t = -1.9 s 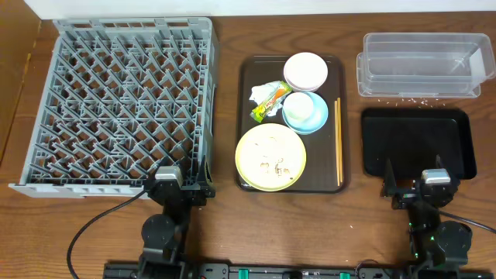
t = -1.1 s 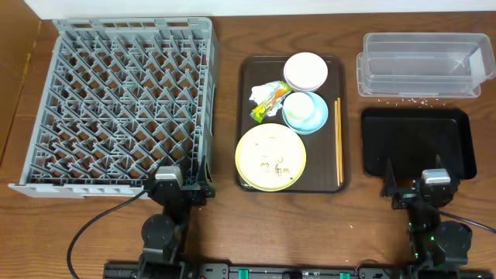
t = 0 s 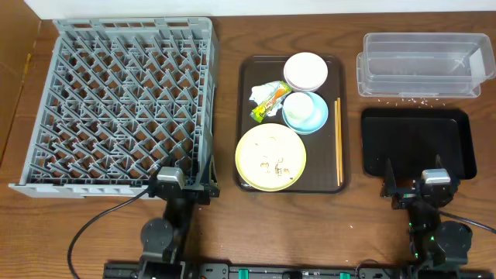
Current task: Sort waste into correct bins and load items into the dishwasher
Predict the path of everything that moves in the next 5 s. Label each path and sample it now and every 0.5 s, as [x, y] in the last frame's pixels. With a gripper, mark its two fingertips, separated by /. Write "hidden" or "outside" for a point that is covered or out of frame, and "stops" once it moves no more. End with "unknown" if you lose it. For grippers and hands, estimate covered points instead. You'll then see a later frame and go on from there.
robot's left gripper: [173, 154]/[210, 155] [165, 142]/[205, 148] [186, 115]/[224, 122] [216, 94]/[249, 97] [235, 85]/[271, 92] [269, 62]/[303, 73] [312, 95]/[332, 106] [305, 94]/[325, 106] [303, 105]/[322, 115] [305, 111]/[320, 118] [311, 114]/[314, 115]

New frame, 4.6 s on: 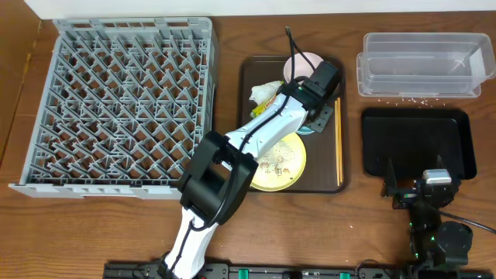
white cup: hidden hidden hidden hidden hidden [160, 59] [148, 74] [141, 80] [132, 87] [129, 100] [126, 111]
robot's left gripper: [306, 111]/[319, 118] [312, 114]/[313, 114] [312, 113]/[313, 114] [309, 86]/[310, 86] [243, 49]/[244, 48] [158, 48]/[158, 47] [146, 65]/[146, 64] [139, 72]/[137, 66] [133, 85]/[130, 73] [101, 119]/[104, 104] [92, 97]/[92, 96]

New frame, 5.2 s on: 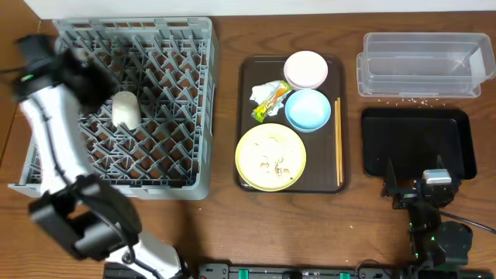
light blue bowl: [308, 110] [308, 110] [308, 110] [308, 110] [308, 110] [308, 110] [307, 110] [306, 109] [305, 106] [304, 100] [276, 69]
robot's left gripper: [118, 89]/[119, 88] [114, 100]/[115, 99] [93, 106]/[94, 104] [179, 71]/[199, 58] [300, 80]/[322, 87] [318, 106]/[337, 115] [317, 115]/[332, 122] [323, 116]/[325, 117] [326, 112]/[328, 112] [326, 93]/[327, 93] [286, 43]/[286, 42]

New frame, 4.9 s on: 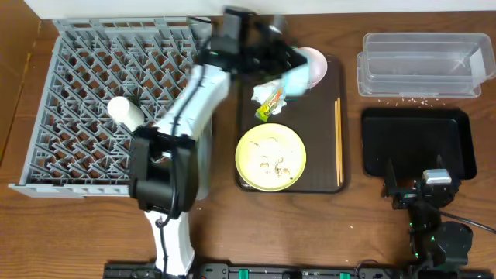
light blue bowl: [295, 78] [201, 35] [139, 36] [134, 44] [127, 53] [118, 63] [104, 65] [113, 83] [122, 85] hidden hidden
robot's left gripper: [302, 57]/[303, 56] [205, 8]/[205, 7] [120, 20]/[120, 19] [131, 30]/[131, 29] [127, 37]/[127, 36] [100, 58]/[94, 43] [67, 65]/[60, 48] [81, 81]/[81, 80] [118, 71]/[119, 70] [122, 62]/[128, 58] [250, 50]/[275, 52]

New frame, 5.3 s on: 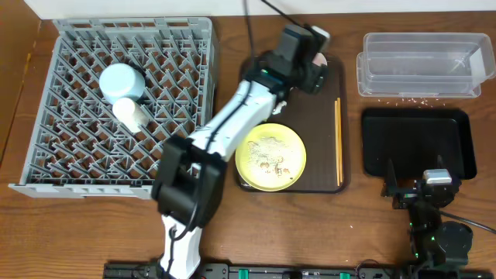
pale pink bowl: [305, 67] hidden hidden hidden hidden hidden hidden [298, 91] [263, 58] [165, 51] [160, 61]
crumpled white napkin: [269, 95] hidden [263, 103] [263, 103] [263, 103] [263, 103] [262, 104] [267, 106] stops
robot's left gripper: [300, 56]/[324, 69] [299, 79]/[318, 90] [299, 96]/[315, 106] [301, 94]/[316, 104] [301, 95]/[315, 104] [300, 97]/[315, 105] [302, 102]/[311, 108] [310, 100]/[311, 100] [284, 43]/[285, 43] [158, 29]/[158, 28] [155, 47]/[155, 46]

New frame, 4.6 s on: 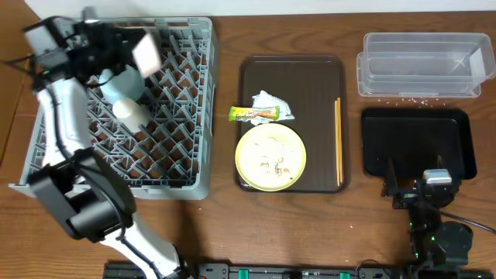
pale pink bowl: [143, 53] [164, 63] [174, 51] [178, 51] [169, 56] [165, 63] [163, 71] [162, 78] [162, 82] stops
robot's left gripper: [143, 33]/[143, 32] [165, 45]/[165, 44] [177, 37]/[177, 36] [180, 39]/[180, 38] [170, 40]/[170, 39] [147, 60]/[148, 47] [112, 79]/[118, 61] [157, 57]/[158, 56] [168, 70]/[170, 69] [134, 76]/[135, 75] [131, 65]/[133, 64]

